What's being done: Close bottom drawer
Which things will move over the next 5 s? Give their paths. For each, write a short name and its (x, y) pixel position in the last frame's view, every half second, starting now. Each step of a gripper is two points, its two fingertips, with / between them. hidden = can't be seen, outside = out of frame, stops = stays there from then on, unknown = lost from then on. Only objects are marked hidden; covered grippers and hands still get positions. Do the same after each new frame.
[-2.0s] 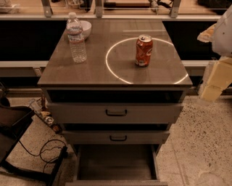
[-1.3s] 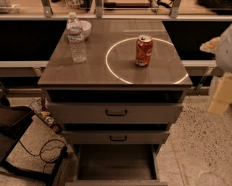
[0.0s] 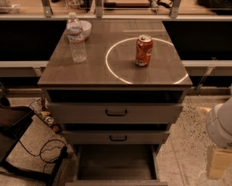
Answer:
robot gripper with yellow fingers: (199, 109)/(213, 177) (187, 126)/(197, 185) (178, 138)/(185, 185) (176, 140)/(183, 185) (173, 148)/(181, 185) (169, 156)/(179, 185) (165, 164)/(178, 185) (166, 172)/(178, 185) (168, 179)/(179, 185) (161, 182)/(174, 185) (155, 184)/(169, 185)

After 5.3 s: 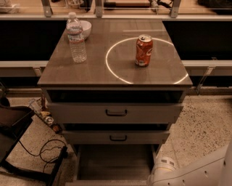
gray drawer with black handle: (117, 168) (117, 168) (117, 168) (117, 168) (117, 168) (117, 168) (117, 168) (117, 167) (117, 165) (116, 162) (116, 160)
robot gripper with yellow fingers: (150, 185)/(165, 185) (149, 185)/(164, 185) (146, 185)/(161, 185) (144, 185)/(157, 185) (141, 185)/(154, 185) (143, 185)/(154, 185) (141, 185)/(151, 185) (138, 185)/(147, 185) (135, 180)/(144, 181) (133, 175)/(141, 176) (132, 171)/(140, 172)

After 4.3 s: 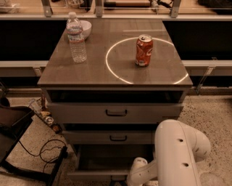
gray drawer with black handle: (116, 162) (116, 161) (116, 159) (116, 158) (116, 157) (116, 157) (116, 157) (116, 156) (116, 156) (116, 154) (116, 153)
robot gripper with yellow fingers: (133, 177)/(141, 177) (132, 173)/(141, 173) (132, 170)/(140, 171) (133, 168)/(141, 168) (134, 166)/(142, 167) (135, 165)/(143, 166) (136, 165)/(144, 165) (135, 163)/(143, 164) (134, 162)/(142, 163) (134, 160)/(142, 160) (134, 157)/(142, 157)

